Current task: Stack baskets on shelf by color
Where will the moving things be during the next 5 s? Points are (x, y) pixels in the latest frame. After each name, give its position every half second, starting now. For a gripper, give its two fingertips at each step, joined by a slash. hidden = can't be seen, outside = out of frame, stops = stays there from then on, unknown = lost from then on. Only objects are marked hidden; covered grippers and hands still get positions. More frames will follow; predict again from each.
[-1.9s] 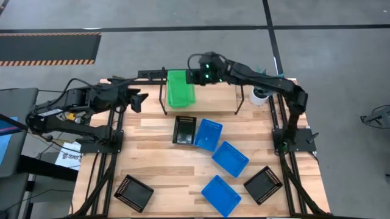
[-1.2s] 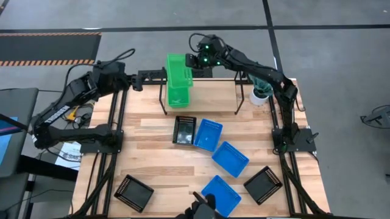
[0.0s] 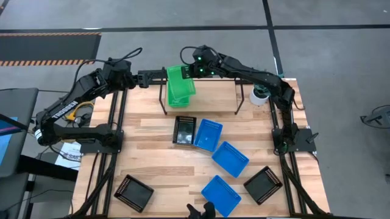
green plastic basket: (181, 81) (179, 80) (178, 81) (178, 80) (178, 78) (178, 77) (178, 72) (177, 74) stops
robot's right gripper: (186, 72)/(187, 72) (184, 71)/(185, 71) (184, 71)/(185, 71) (183, 70)/(184, 70) (184, 70)/(185, 70) (185, 68)/(185, 68) (184, 63)/(185, 63) (183, 65)/(184, 65) (184, 67)/(185, 67) (184, 66)/(184, 65) (187, 69)/(187, 69)

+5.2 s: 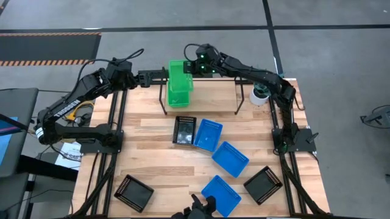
green plastic basket: (180, 76) (176, 80) (176, 82) (178, 88) (178, 89) (177, 90) stops
robot's left gripper: (140, 78)/(148, 78) (140, 78)/(148, 77) (140, 77)/(148, 77) (140, 77)/(148, 77) (140, 77)/(148, 76) (140, 77)/(148, 76) (140, 77)/(148, 76) (139, 77)/(148, 76) (142, 79)/(150, 79) (149, 83)/(157, 84) (152, 83)/(160, 85)
robot's right gripper: (187, 68)/(188, 69) (183, 75)/(184, 75) (185, 76)/(186, 77) (185, 80)/(187, 80) (183, 79)/(189, 80) (177, 69)/(183, 68) (175, 76)/(180, 75) (190, 68)/(196, 67) (216, 108)/(222, 103) (235, 135)/(242, 130) (240, 143)/(244, 139)

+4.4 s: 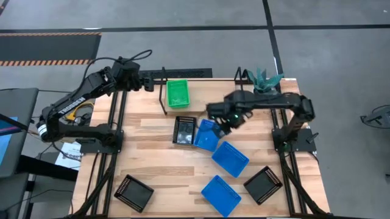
blue plastic basket: (230, 159) (230, 159) (230, 159) (230, 159) (230, 159) (232, 158) (233, 157) (231, 148) (223, 127) (215, 105) (207, 94)
robot's left gripper: (147, 82)/(155, 83) (152, 83)/(159, 85) (153, 86)/(161, 87) (158, 92)/(165, 94) (161, 99)/(168, 102) (162, 104)/(170, 107) (161, 104)/(169, 107) (160, 102)/(168, 105) stops
robot's right gripper: (229, 131)/(235, 126) (243, 143)/(247, 140) (243, 142)/(246, 137) (246, 140)/(249, 134) (243, 145)/(246, 136) (241, 154)/(243, 146) (236, 153)/(239, 145) (240, 148)/(240, 147) (243, 141)/(243, 141) (222, 106)/(222, 106) (211, 91)/(211, 91)

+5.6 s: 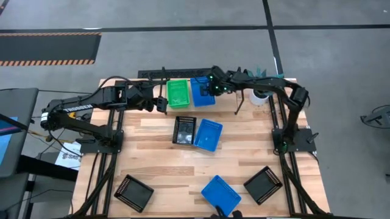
blue plastic basket: (208, 135) (208, 135) (208, 135) (208, 135) (208, 135) (208, 135) (208, 135) (207, 135) (205, 131) (207, 107) (209, 85)
robot's right gripper: (208, 93)/(209, 92) (207, 84)/(213, 84) (210, 85)/(217, 84) (208, 96)/(213, 94) (204, 97)/(210, 96) (204, 94)/(210, 91) (215, 128)/(222, 126) (213, 137)/(220, 138) (212, 140)/(212, 140) (212, 120)/(213, 120) (218, 84)/(218, 84)

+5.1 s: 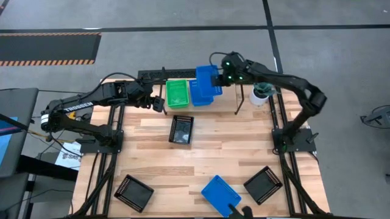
blue plastic basket: (209, 81) (202, 83) (202, 84) (200, 86) (200, 89) stops
blue plastic basket: (221, 196) (221, 196) (221, 196) (221, 196) (221, 196) (221, 196) (221, 196) (221, 196) (221, 196) (221, 196) (223, 178)
robot's left gripper: (155, 99)/(163, 102) (154, 100)/(163, 102) (154, 100)/(163, 102) (154, 99)/(162, 102) (154, 99)/(162, 102) (154, 100)/(163, 102) (151, 105)/(159, 109) (153, 106)/(159, 111) stops
robot's right gripper: (214, 83)/(215, 83) (208, 84)/(209, 84) (208, 84)/(210, 84) (207, 85)/(210, 85) (205, 86)/(209, 85) (206, 82)/(210, 81) (211, 125)/(215, 122) (226, 170)/(232, 164) (223, 185)/(229, 176) (226, 187)/(230, 181) (228, 168)/(228, 167)

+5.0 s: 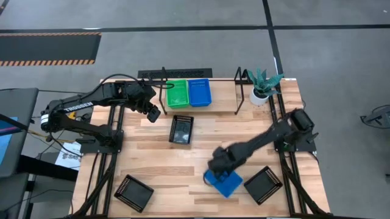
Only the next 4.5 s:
blue plastic basket: (223, 178) (209, 120) (201, 81) (198, 79) (199, 82) (198, 83) (199, 85) (199, 86) (199, 91) (199, 91)
robot's right gripper: (228, 168)/(228, 167) (212, 109)/(212, 109) (206, 73)/(207, 73) (206, 75)/(206, 75) (206, 79)/(207, 79) (205, 79)/(206, 79) (206, 82)/(207, 81) (205, 82)/(208, 82) (205, 80)/(210, 80) (227, 114)/(232, 110)

